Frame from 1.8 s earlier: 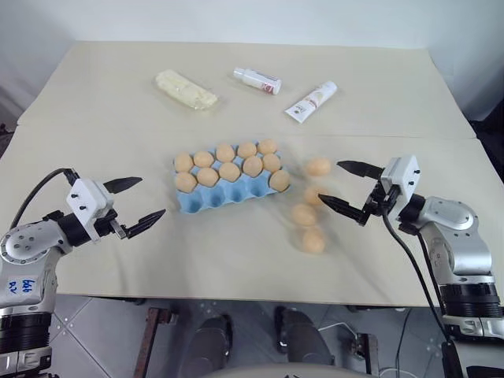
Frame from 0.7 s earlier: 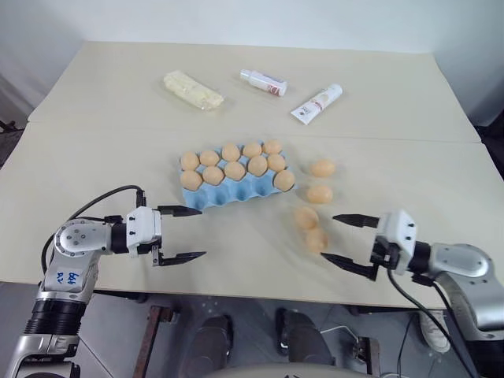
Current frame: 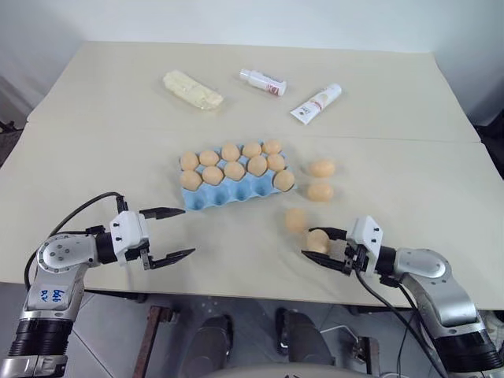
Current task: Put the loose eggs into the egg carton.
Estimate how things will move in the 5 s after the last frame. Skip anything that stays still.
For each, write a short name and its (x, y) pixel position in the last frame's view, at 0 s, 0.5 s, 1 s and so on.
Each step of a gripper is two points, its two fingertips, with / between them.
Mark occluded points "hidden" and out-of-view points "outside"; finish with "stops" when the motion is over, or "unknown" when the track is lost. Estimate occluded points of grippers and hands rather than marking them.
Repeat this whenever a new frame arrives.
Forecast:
brown egg: (318, 242) (274, 183) (264, 184) (265, 183) (261, 183) (259, 183) (258, 183) (257, 183) (261, 183) stops
brown egg: (296, 220) (309, 218) (313, 217) (310, 217) (299, 216) (292, 209) (285, 202) (256, 188) (241, 186) stops
left gripper: (186, 211)/(195, 249) (161, 210)/(180, 242) (149, 207)/(172, 236) (186, 199)/(202, 233) (199, 198)/(211, 232) (182, 199)/(198, 232) (165, 201)/(185, 232) (149, 203)/(174, 230) (149, 200)/(175, 226) (172, 198)/(193, 227) (202, 198)/(216, 231)
right gripper: (308, 229)/(301, 251) (267, 171)/(257, 195) (261, 161)/(244, 193) (358, 184)/(334, 213) (364, 198)/(340, 227) (329, 193)/(309, 219) (294, 187)/(277, 210) (251, 174)/(239, 197) (252, 162)/(239, 194) (299, 169)/(280, 202) (354, 185)/(329, 211)

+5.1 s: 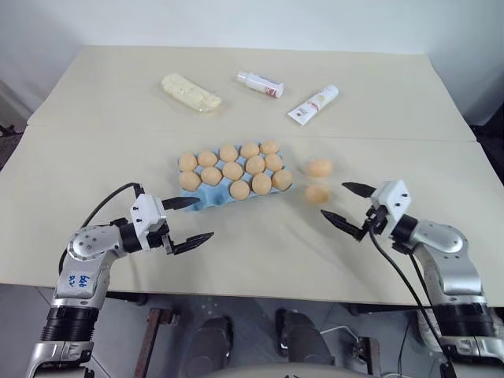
brown egg: (261, 183) (262, 183) (257, 183) hidden (258, 185) (254, 184) (254, 184) (254, 184) (246, 185) hidden hidden
brown egg: (239, 190) (240, 190) (235, 190) (231, 190) (235, 191) (232, 191) (232, 191) (232, 192) (224, 193) hidden hidden
brown egg: (317, 195) (313, 195) (241, 180) (211, 191) (212, 195) (209, 195) (209, 196) (209, 197) (200, 198) hidden (204, 198)
brown egg: (319, 169) (320, 169) (315, 167) (313, 167) (316, 168) (312, 166) (312, 167) (307, 173) (250, 158) (178, 193) (182, 206)
left gripper: (201, 199)/(214, 232) (188, 204)/(205, 236) (141, 210)/(167, 235) (127, 214)/(157, 236) (165, 205)/(188, 232) (192, 195)/(210, 226) (189, 197)/(208, 227) (173, 201)/(196, 230) (121, 215)/(152, 234) (107, 224)/(142, 240) (113, 220)/(147, 239)
right gripper: (342, 183)/(320, 209) (314, 185)/(303, 202) (235, 168)/(228, 187) (203, 168)/(194, 201) (286, 156)/(269, 190) (358, 177)/(332, 202) (336, 153)/(315, 178) (302, 164)/(292, 180) (240, 146)/(235, 167) (169, 183)/(163, 204) (175, 165)/(167, 206)

